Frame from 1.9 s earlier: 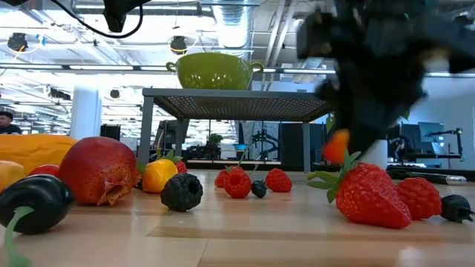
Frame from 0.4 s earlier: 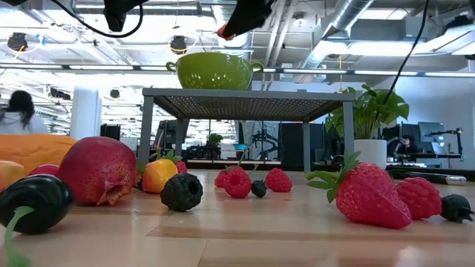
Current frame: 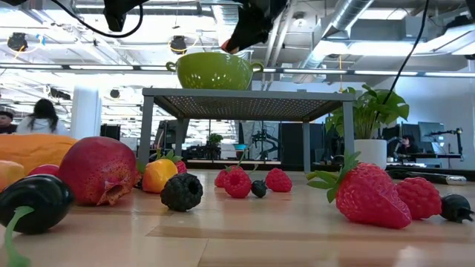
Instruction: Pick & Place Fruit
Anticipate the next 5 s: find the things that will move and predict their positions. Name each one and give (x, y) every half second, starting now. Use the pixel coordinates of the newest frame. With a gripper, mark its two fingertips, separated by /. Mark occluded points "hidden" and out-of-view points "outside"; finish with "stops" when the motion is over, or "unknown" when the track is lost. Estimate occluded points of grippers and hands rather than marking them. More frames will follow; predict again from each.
robot's right gripper: (227, 51)/(229, 53) (230, 59)/(231, 61) (229, 57)/(231, 62) (272, 50)/(272, 58) (326, 14)/(321, 25) (362, 23)/(353, 30) (386, 131)/(375, 128) (372, 174)/(366, 168) (376, 192)/(371, 186) (375, 190)/(372, 187) (372, 189)/(369, 186)

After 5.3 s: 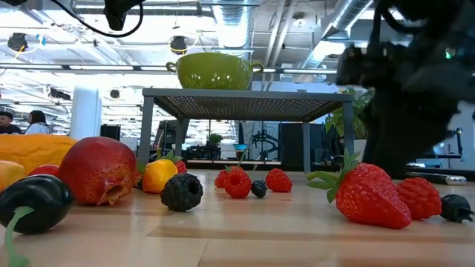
blackberry: hidden (263, 14) (240, 27) hidden hidden hidden hidden hidden hidden hidden hidden
robot's right gripper: (365, 181)/(359, 178) (277, 30)/(271, 37) (232, 26)/(234, 28) (233, 59)/(235, 61) (233, 58)/(236, 61) (288, 47)/(288, 55) (365, 96)/(360, 101) (375, 144)/(375, 144) (357, 162)/(361, 159) (349, 158)/(353, 156) (350, 171)/(356, 169)

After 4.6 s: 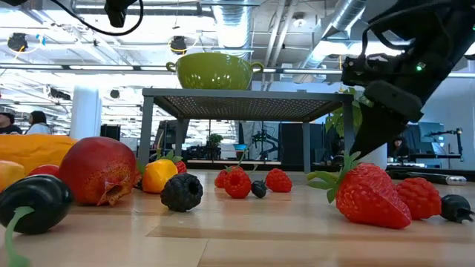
robot's right gripper: (350, 160)/(355, 157) (352, 173)/(358, 171) (361, 179)/(366, 175) (363, 179)/(370, 174) (371, 177)/(376, 170) (365, 173)/(371, 168) (357, 154)/(361, 150) (373, 157)/(376, 153) (363, 186)/(367, 176) (369, 185)/(370, 181) (372, 187)/(372, 182)

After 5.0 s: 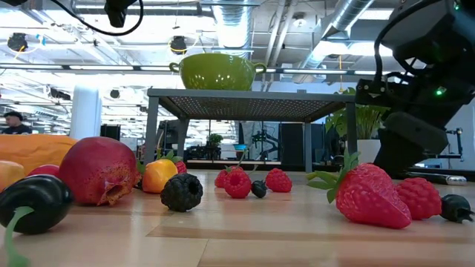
strawberry with green leaves: hidden (354, 102) hidden (235, 37) (234, 53) hidden hidden hidden hidden hidden hidden
robot's right gripper: (372, 187)/(372, 182) (376, 161)/(369, 160) (266, 3)/(261, 9) (230, 25)/(232, 29) (230, 59)/(232, 61) (229, 58)/(232, 61) (241, 19)/(243, 29) outside/(272, 9) outside/(304, 21) (319, 34)/(306, 51) (291, 105)/(286, 112)

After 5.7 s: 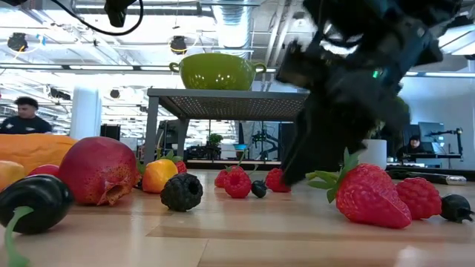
red raspberry: (278, 181) (278, 181) (278, 181) (245, 104) (212, 27) (215, 39) hidden hidden hidden hidden hidden
robot's right gripper: (283, 182)/(278, 178) (274, 190)/(271, 186) (274, 190)/(272, 187) (236, 122)/(234, 122) (199, 12)/(198, 14) (218, 58)/(219, 59) (223, 64)/(224, 65) (225, 63)/(228, 67) (250, 29)/(251, 38) outside/(283, 1) outside

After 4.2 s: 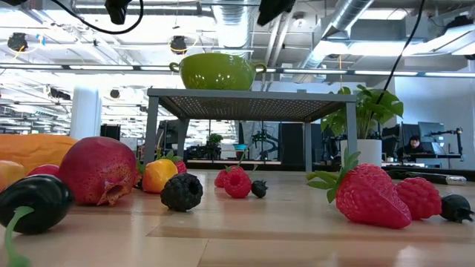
robot's right gripper: (263, 14)/(261, 24) outside (290, 11)/(277, 26) (244, 84)/(239, 89) (243, 125)/(240, 126) (304, 90)/(294, 95) outside outside outside outside outside

